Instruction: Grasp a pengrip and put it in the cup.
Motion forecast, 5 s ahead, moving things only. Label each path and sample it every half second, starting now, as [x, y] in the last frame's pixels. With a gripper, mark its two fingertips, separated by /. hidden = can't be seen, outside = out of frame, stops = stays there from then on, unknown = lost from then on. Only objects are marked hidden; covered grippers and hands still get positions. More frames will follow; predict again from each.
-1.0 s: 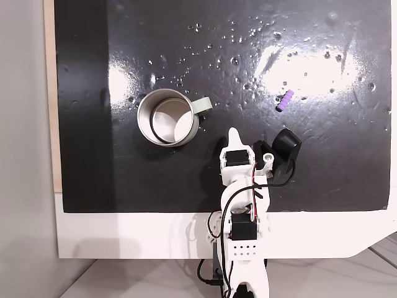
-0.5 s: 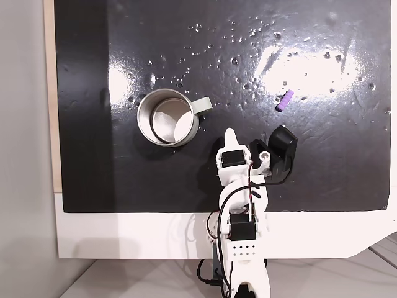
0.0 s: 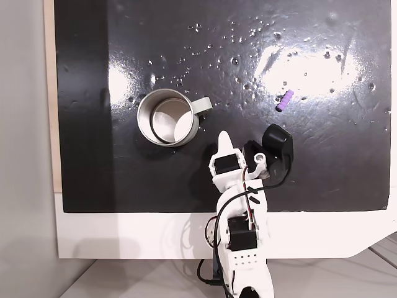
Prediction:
gripper: [229, 132]/[229, 132] [249, 132]/[249, 132] [267, 135]/[267, 135] [281, 127]/[279, 125] [288, 121]/[278, 113] [291, 117]/[279, 107] [294, 109]/[282, 100] [296, 106]/[295, 105] [281, 100]/[281, 100] [235, 105]/[234, 105] [191, 109]/[190, 109]

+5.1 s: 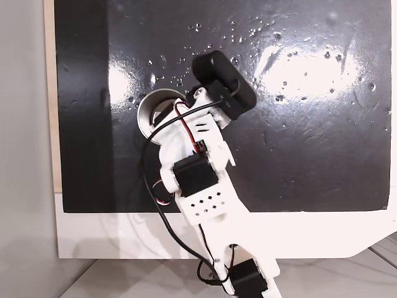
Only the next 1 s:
gripper: [184, 110]/[184, 110] [160, 116]/[160, 115] [157, 117]/[136, 100]

